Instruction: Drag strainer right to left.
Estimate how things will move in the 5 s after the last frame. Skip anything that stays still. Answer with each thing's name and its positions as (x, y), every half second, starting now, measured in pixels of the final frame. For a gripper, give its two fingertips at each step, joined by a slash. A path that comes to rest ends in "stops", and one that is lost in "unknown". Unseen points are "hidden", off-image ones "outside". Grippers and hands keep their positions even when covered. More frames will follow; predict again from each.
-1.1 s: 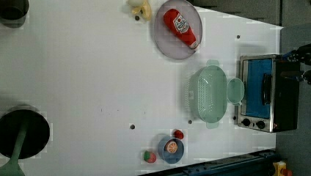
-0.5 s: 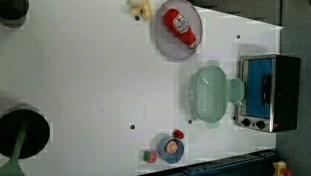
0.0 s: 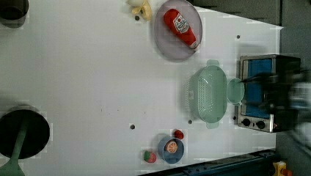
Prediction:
green oval strainer: (209, 94) (209, 94) (209, 94) (205, 93) (196, 93) (186, 92) (175, 92) (155, 91) (141, 91) (129, 91) (119, 91)
black robot gripper: (242, 81)/(244, 104) (208, 88)/(211, 108) (198, 81)/(198, 101) (194, 82)/(196, 103) (184, 82)/(185, 103) (171, 81)/(172, 103) (158, 81)/(159, 104) (137, 80)/(138, 105) (121, 79)/(122, 106) (108, 80)/(109, 107) (99, 84)/(102, 109)

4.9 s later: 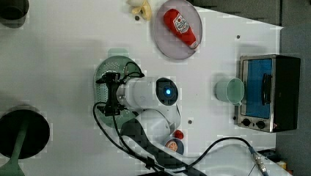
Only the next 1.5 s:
black robot gripper: (96, 82)/(97, 107) (115, 87)/(123, 112) (216, 52)/(227, 82) outside

